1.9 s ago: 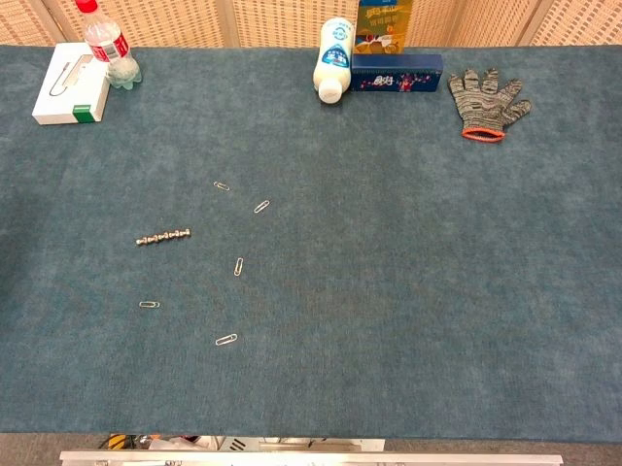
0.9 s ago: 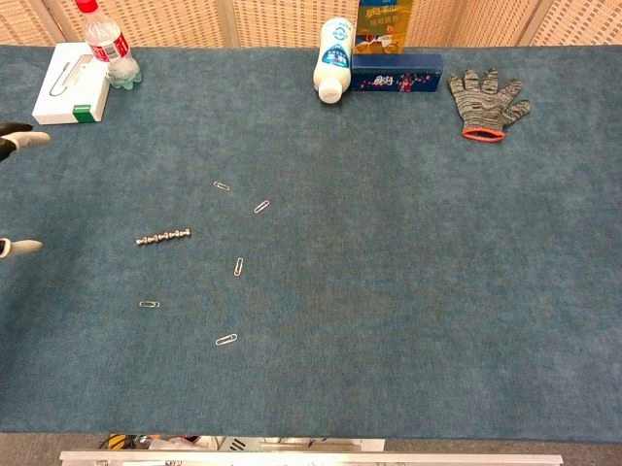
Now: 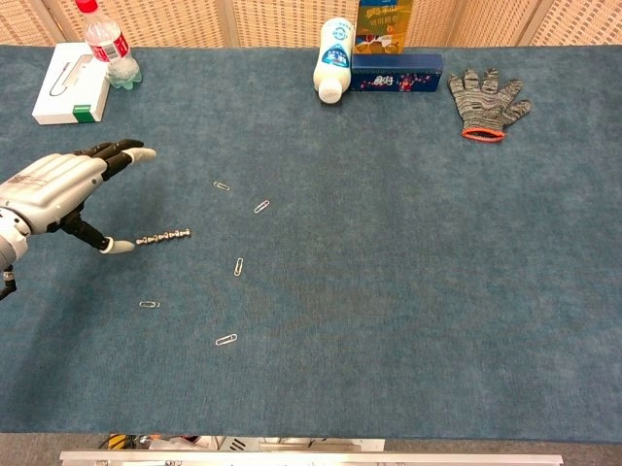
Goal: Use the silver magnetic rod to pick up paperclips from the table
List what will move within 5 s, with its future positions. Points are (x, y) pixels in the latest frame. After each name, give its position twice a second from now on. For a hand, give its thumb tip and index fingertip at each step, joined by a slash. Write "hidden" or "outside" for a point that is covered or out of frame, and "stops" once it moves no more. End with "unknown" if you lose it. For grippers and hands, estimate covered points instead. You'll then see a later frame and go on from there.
white and black robot hand: (132, 247)/(155, 154) (145, 244)/(165, 155) (152, 249)/(174, 162) (152, 247)/(173, 164) (152, 243)/(169, 163) (144, 231)/(158, 155) (143, 236)/(157, 174) (142, 245)/(148, 209) (145, 244)/(147, 219) (148, 244)/(147, 226) (149, 240)/(145, 229)

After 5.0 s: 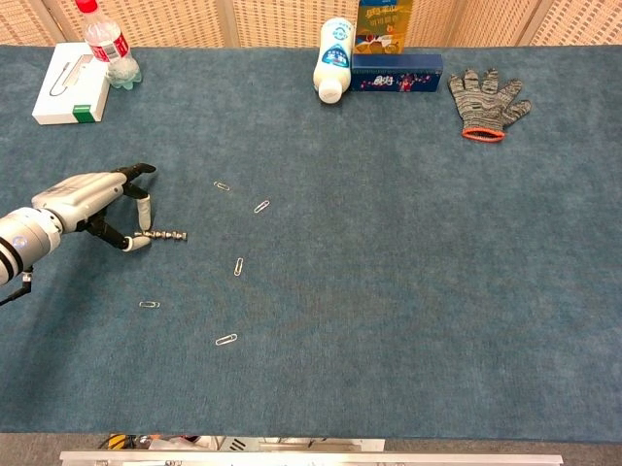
silver magnetic rod: (161, 235) (161, 234) (161, 231) (164, 229) (167, 228) (169, 229) (166, 239) (145, 267) (138, 291) (134, 293) (132, 285)
white and black robot hand: (149, 240)/(145, 229) (149, 239)/(145, 230) (149, 236)/(145, 229) (150, 233)/(146, 225) (153, 228)/(149, 220) (157, 227)/(153, 218) (154, 238)/(150, 229) (133, 266)/(129, 255) (126, 289)/(123, 278) (123, 291)/(120, 282) (122, 283)/(119, 273)

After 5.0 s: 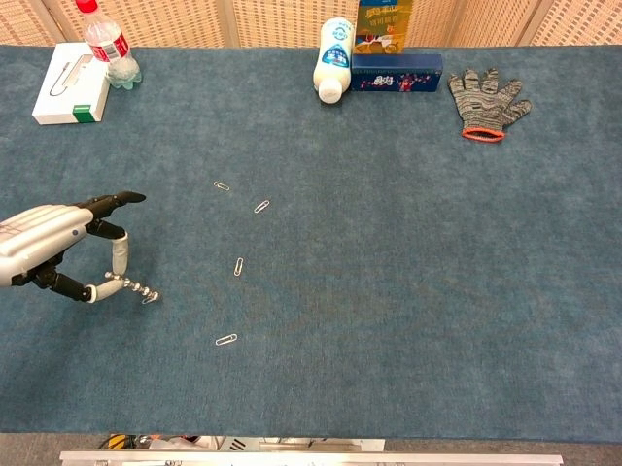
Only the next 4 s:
silver magnetic rod: (132, 285) (165, 263) (194, 255) (209, 255) (218, 256) (212, 249) (157, 226) (123, 225) (138, 226)
silver paperclip: (151, 299) (183, 279) (208, 271) (220, 270) (225, 271) (221, 262) (167, 242) (135, 245) (131, 248)
silver paperclip: (238, 267) (238, 267) (238, 267) (238, 267) (236, 266) (230, 256) (176, 235) (147, 242) (142, 248)
white and black robot hand: (122, 283)/(119, 273) (156, 261)/(154, 251) (188, 253)/(185, 243) (204, 250)/(200, 242) (214, 251)/(210, 243) (207, 244)/(203, 235) (153, 220)/(148, 213) (116, 215)/(118, 208) (88, 209)/(106, 160)

